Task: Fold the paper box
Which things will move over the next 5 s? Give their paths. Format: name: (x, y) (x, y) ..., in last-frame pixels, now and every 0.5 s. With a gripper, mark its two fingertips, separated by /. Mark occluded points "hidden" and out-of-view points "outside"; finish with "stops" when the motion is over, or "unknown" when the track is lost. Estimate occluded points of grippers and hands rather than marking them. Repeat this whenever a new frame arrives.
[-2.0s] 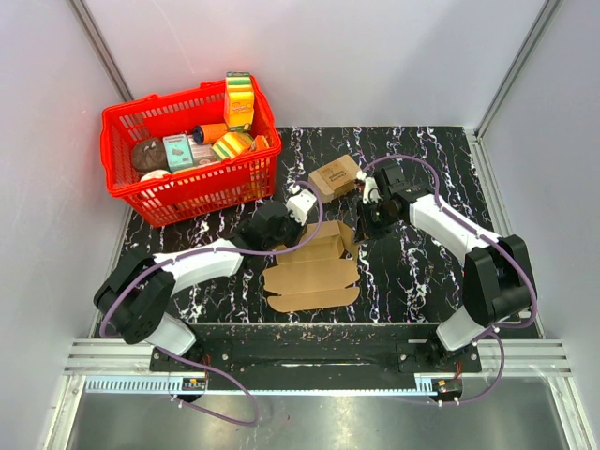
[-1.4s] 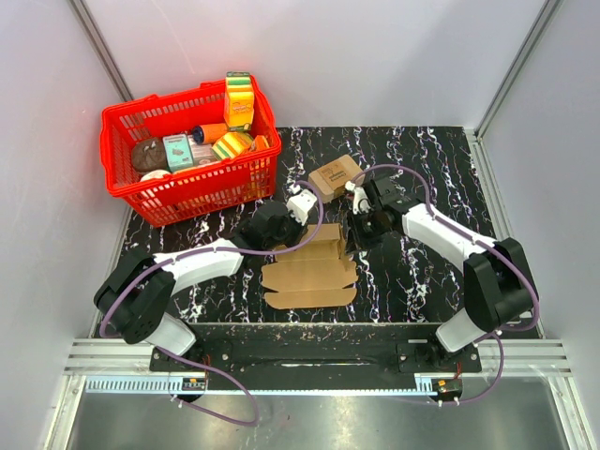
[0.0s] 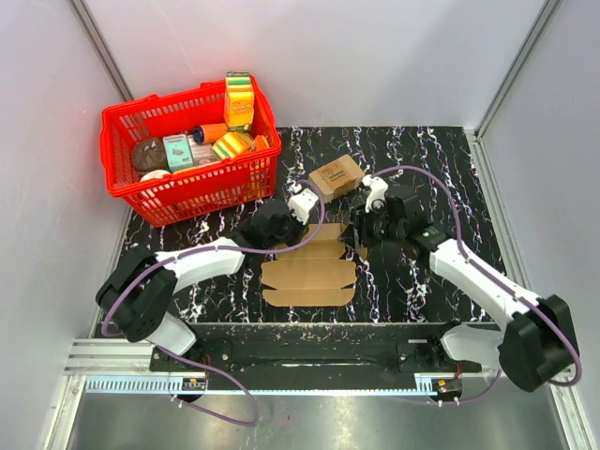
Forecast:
robot's left gripper: (304, 226)/(308, 229) (304, 226)/(308, 229) (304, 226)/(308, 229) (305, 226)/(308, 229) (305, 226)/(308, 229) (305, 226)/(308, 229) (305, 226)/(310, 231) (305, 225)/(312, 230) (307, 223)/(313, 229) (308, 217)/(315, 223) (299, 209)/(308, 215)
robot's right gripper: (340, 238)/(351, 234) (376, 220)/(390, 221) (361, 230)/(369, 228) (348, 237)/(355, 236) (345, 249)/(353, 246) (336, 250)/(345, 247) (333, 251)/(342, 246) (333, 248)/(342, 243) (332, 246)/(341, 240) (330, 241)/(339, 235) (328, 239)/(337, 233)

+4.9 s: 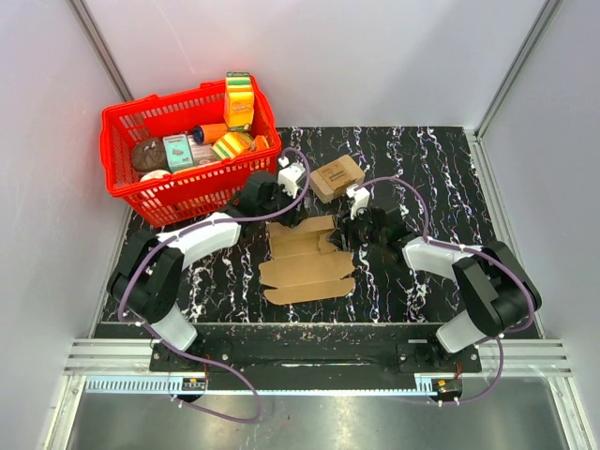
robot's right gripper: (328, 239)/(337, 233) (327, 239)/(336, 233) (326, 240)/(335, 234) (325, 238)/(334, 232) (323, 236)/(332, 230) (321, 236)/(329, 231) (319, 232)/(326, 227) (317, 229)/(323, 225) (314, 229)/(319, 226) stops

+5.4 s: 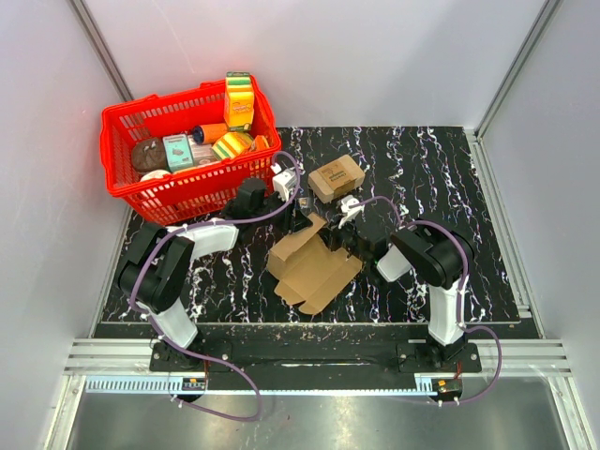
foldable brown cardboard box: (312, 264) (317, 268) (318, 269) (318, 269) (318, 269) (319, 269) (319, 269) (320, 269) (320, 269) (324, 274) (327, 274)
robot's left gripper: (306, 219)/(312, 223) (307, 223)/(313, 227) (299, 224)/(307, 229) (288, 218)/(301, 224) (299, 208)/(321, 227) (290, 227)/(311, 251) (291, 233)/(306, 253) (295, 236)/(302, 247) (294, 238)/(298, 245) (294, 239)/(295, 240) (294, 241)/(294, 241)
robot's right gripper: (317, 228)/(318, 227) (319, 230)/(328, 225) (327, 225)/(338, 219) (354, 246)/(366, 250) (358, 271)/(370, 279) (361, 276)/(371, 284) (362, 279)/(373, 286) (363, 278)/(373, 286) (363, 278)/(373, 286) (366, 280)/(376, 287) (376, 264)/(388, 270)

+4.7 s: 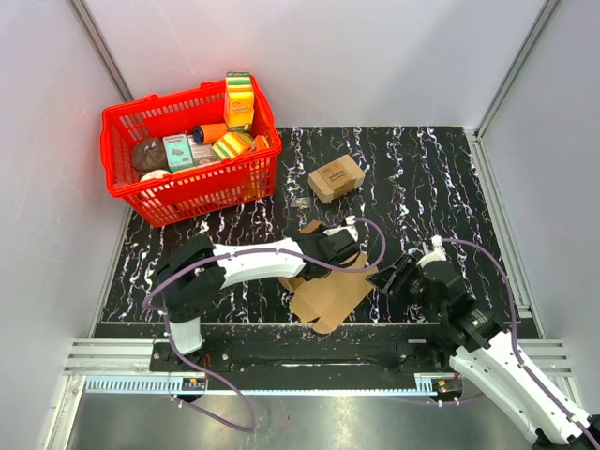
foldable brown cardboard box: (326, 277) (327, 272) (328, 267) (329, 264) (327, 264) (328, 264) (329, 264) (330, 264) (330, 264) (339, 264) (352, 264)
robot's left gripper: (295, 240)/(295, 240) (292, 246)/(292, 246) (297, 249)/(297, 249) (298, 249)/(298, 249) (298, 249)/(298, 249) (298, 249)/(298, 249) (298, 249)/(298, 249) (297, 249)/(297, 249) (296, 247)/(300, 249) (295, 230)/(310, 237) (279, 180)/(300, 186)
robot's right gripper: (368, 277)/(378, 284) (379, 266)/(391, 272) (376, 264)/(390, 272) (363, 258)/(379, 268) (361, 256)/(375, 265) (363, 255)/(377, 264) (363, 255)/(377, 265) (354, 259)/(366, 266) (359, 263)/(360, 263) (363, 255)/(363, 255) (376, 252)/(376, 252)

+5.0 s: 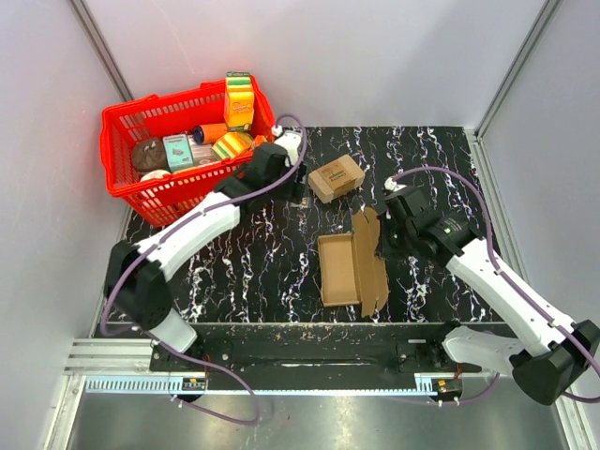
foldable brown cardboard box: (353, 265) (355, 267) (357, 268) (356, 268) (356, 268) (356, 268) (355, 267) (355, 267) (355, 267) (354, 265) (367, 261)
small clear plastic bag: (300, 202) (300, 202) (300, 202) (300, 202) (300, 202) (300, 202) (300, 202) (298, 202) hidden (324, 225) (333, 226)
robot's left gripper: (281, 182)/(302, 188) (291, 192)/(316, 197) (290, 197)/(315, 200) (289, 198)/(311, 201) (294, 198)/(309, 201) (296, 199)/(308, 201) (298, 199)/(307, 201) (295, 202)/(303, 204) (294, 195)/(300, 196) (317, 210)/(324, 213) (326, 249)/(337, 255)

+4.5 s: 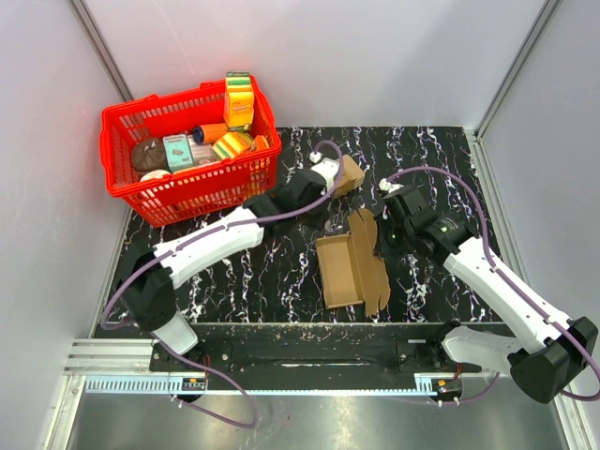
foldable brown cardboard box: (353, 265) (367, 261) (381, 257) (394, 253) stops
small clear plastic bag: (324, 225) (333, 226) (343, 228) (351, 229) (351, 229) (351, 229) (351, 228) (351, 227) (350, 225) (355, 225) (378, 254)
robot's left gripper: (320, 212)/(326, 215) (325, 248)/(337, 254) (300, 205)/(318, 210) (322, 209)/(343, 217) (335, 214)/(361, 225) (337, 222)/(361, 233) (342, 222)/(355, 229) (345, 224)/(352, 228) (343, 225)/(348, 227) (339, 219)/(344, 221) (379, 243)/(389, 250)
robot's right gripper: (376, 253)/(376, 253) (376, 253)/(376, 253) (403, 247)/(403, 247) (423, 239)/(423, 239) (422, 240)/(422, 240) (420, 240)/(420, 240) stops

